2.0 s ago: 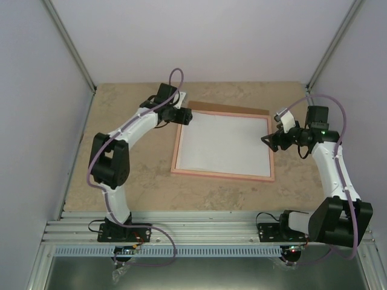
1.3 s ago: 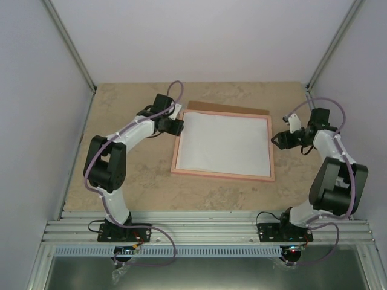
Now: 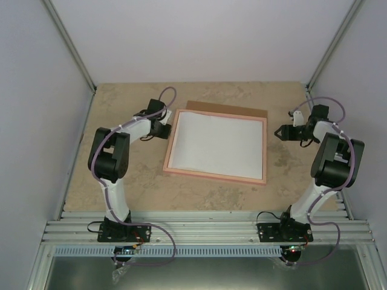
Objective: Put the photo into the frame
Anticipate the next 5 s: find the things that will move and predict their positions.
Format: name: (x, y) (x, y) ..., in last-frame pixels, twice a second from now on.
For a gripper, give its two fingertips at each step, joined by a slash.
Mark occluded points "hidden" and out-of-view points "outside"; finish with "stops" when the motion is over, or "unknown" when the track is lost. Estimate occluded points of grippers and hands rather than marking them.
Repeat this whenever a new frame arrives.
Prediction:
pink wooden picture frame: (217, 146) (217, 146) (217, 146) (214, 147) (205, 154) (187, 153) (186, 153) (186, 153) (187, 153) (186, 152) (184, 151)
white photo sheet: (218, 146) (218, 146) (218, 146) (215, 147) (205, 154) (188, 153) (187, 153) (187, 153) (188, 153) (186, 152) (184, 150)
brown backing board: (224, 132) (224, 132) (224, 132) (224, 132) (223, 131) (215, 129) (215, 129) (215, 129) (216, 128) (215, 127) (213, 124)
robot's left gripper: (164, 132)/(166, 133) (158, 129)/(166, 130) (169, 131)/(177, 133) (169, 131)/(174, 133) (162, 133)/(166, 134) (140, 135)/(148, 137) (152, 94)/(165, 96) (170, 109)/(183, 107) (179, 108)/(190, 106) (179, 105)/(190, 103) (178, 104)/(188, 102)
robot's right gripper: (275, 133)/(285, 134) (272, 126)/(281, 126) (272, 125)/(281, 126) (272, 125)/(281, 126) (272, 125)/(281, 125) (268, 127)/(276, 128) (264, 126)/(274, 130) (261, 121)/(269, 127) (254, 116)/(260, 120) (258, 116)/(259, 119) (259, 111)/(258, 114)

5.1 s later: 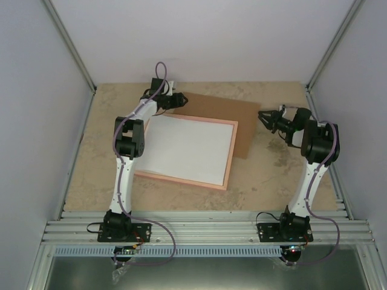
pink wooden picture frame: (183, 150) (180, 151) (178, 152) (178, 149) (177, 150) (175, 154) stops
white photo sheet: (184, 150) (181, 151) (179, 151) (178, 149) (177, 149) (176, 154) stops
brown backing board: (213, 124) (209, 125) (207, 125) (206, 122) (206, 123) (203, 131) (203, 131) (203, 131) (203, 131) (203, 131) (202, 128)
robot's left gripper: (178, 104)/(188, 102) (177, 103)/(187, 100) (176, 102)/(186, 99) (175, 101)/(186, 98) (173, 103)/(187, 101) (194, 95)/(212, 106) (225, 120)/(238, 137) (173, 93)/(190, 97) (164, 105)/(181, 105) (169, 106)/(184, 105) (170, 105)/(182, 103)
robot's right gripper: (258, 113)/(258, 116) (253, 117)/(254, 121) (251, 120)/(252, 121) (252, 116)/(252, 116) (252, 115)/(252, 115) (250, 116)/(250, 116) (249, 118)/(250, 121) (247, 121)/(258, 129) (239, 119)/(255, 125) (234, 114)/(249, 120) (242, 112)/(248, 120)

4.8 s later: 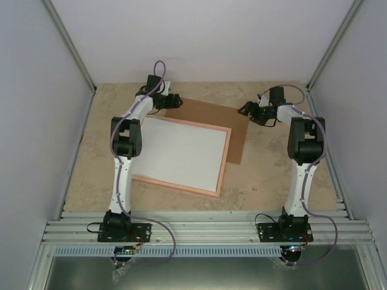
pink wooden picture frame: (175, 155) (171, 151) (163, 149) (161, 151) (158, 148) (152, 145) stops
white photo sheet: (176, 154) (171, 151) (164, 149) (162, 151) (159, 148) (153, 145) stops
brown backing board: (203, 130) (200, 125) (196, 124) (202, 127) (229, 121) (255, 102) (247, 87) (226, 92) (206, 104) (180, 92) (153, 62)
robot's left gripper: (170, 106)/(183, 104) (168, 104)/(180, 102) (172, 104)/(184, 102) (171, 103)/(184, 100) (182, 106)/(197, 105) (156, 94)/(173, 94) (137, 93)/(154, 92) (157, 68)/(175, 91) (181, 91)/(185, 108) (173, 103)/(174, 104) (143, 64)/(144, 65)
robot's right gripper: (238, 112)/(249, 120) (244, 112)/(245, 117) (238, 106)/(238, 108) (238, 116)/(238, 116) (269, 108)/(270, 108) (290, 92)/(290, 92) (287, 74)/(287, 74) (251, 88)/(251, 87) (238, 101)/(238, 99) (238, 99)/(246, 78) (228, 105)/(238, 102)

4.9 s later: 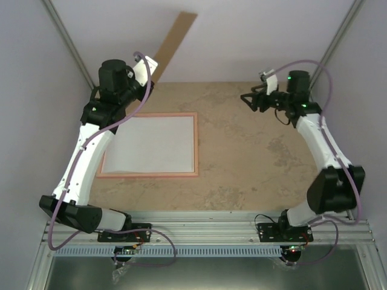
pink wooden picture frame: (149, 145) (149, 145) (149, 145) (150, 145) (168, 149) (206, 144) (218, 143) stops
white photo sheet: (150, 144) (150, 144) (150, 144) (151, 145) (168, 148) (206, 144) (218, 142) stops
brown backing board: (156, 66) (144, 50) (144, 47) (144, 47) (145, 49) (148, 58) (153, 64) (155, 67) (155, 69) (155, 70) (156, 74)
robot's left gripper: (147, 72)/(148, 73) (135, 62)/(136, 63) (134, 65)/(134, 66) (133, 66)/(134, 66) (134, 66)/(135, 66) (137, 70)/(138, 70) (141, 71)/(142, 72) (143, 75)/(144, 75) (143, 77)/(144, 77) (144, 78)/(145, 79) (145, 79)/(145, 80)
robot's right gripper: (241, 97)/(251, 90) (203, 120)/(213, 119) (195, 128)/(204, 129) (194, 127)/(200, 127) (208, 125)/(211, 125) (253, 127)/(256, 127) (252, 119)/(264, 119) (189, 132)/(193, 122) (186, 146)/(189, 140) (187, 148)/(191, 139) (205, 105)/(217, 88)

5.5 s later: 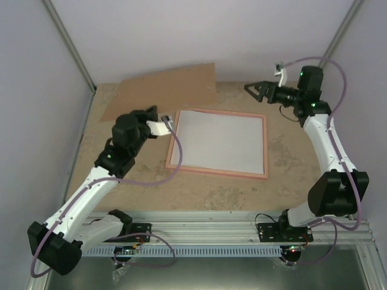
brown backing board: (162, 94) (180, 102) (190, 106) (209, 119) (225, 125) (225, 133) (223, 136) (222, 136) (221, 138) (219, 140) (217, 142)
robot's left gripper: (155, 107)/(155, 107) (172, 120)/(172, 121) (183, 126)/(183, 126) (180, 127)/(180, 142) (165, 131)/(177, 150) (167, 135)/(179, 153) (170, 137)/(180, 154) (169, 137)/(180, 154) (165, 136)/(177, 151) (163, 126)/(179, 139) (158, 121)/(176, 130)
robot's right gripper: (245, 87)/(255, 88) (236, 103)/(239, 112) (235, 107)/(236, 111) (252, 116)/(252, 117) (264, 119)/(264, 120) (262, 127)/(262, 127) (260, 130)/(260, 131) (257, 129)/(258, 130) (256, 127)/(259, 132) (254, 128)/(264, 135) (258, 130)/(271, 132)

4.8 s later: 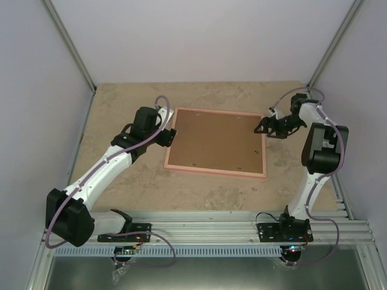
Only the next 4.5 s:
pink wooden picture frame: (217, 143) (217, 143) (213, 143) (203, 145) (203, 145) (203, 145) (203, 145) (203, 145) (201, 148) (201, 149)
brown backing board: (217, 142) (217, 142) (213, 142) (203, 144) (203, 144) (203, 144) (203, 144) (203, 144) (201, 148) (201, 149)
robot's left gripper: (158, 121)/(175, 131) (158, 129)/(171, 132) (164, 138)/(171, 140) (152, 140)/(161, 142) (152, 124)/(164, 128) (154, 130)/(165, 133) (155, 131)/(164, 133) (157, 133)/(166, 136) (158, 131)/(162, 133) (154, 132)/(164, 136)
robot's right gripper: (255, 132)/(267, 136) (260, 130)/(271, 130) (251, 136)/(261, 136) (243, 135)/(253, 133) (205, 135)/(211, 128) (176, 137)/(179, 134) (172, 137)/(174, 135) stops

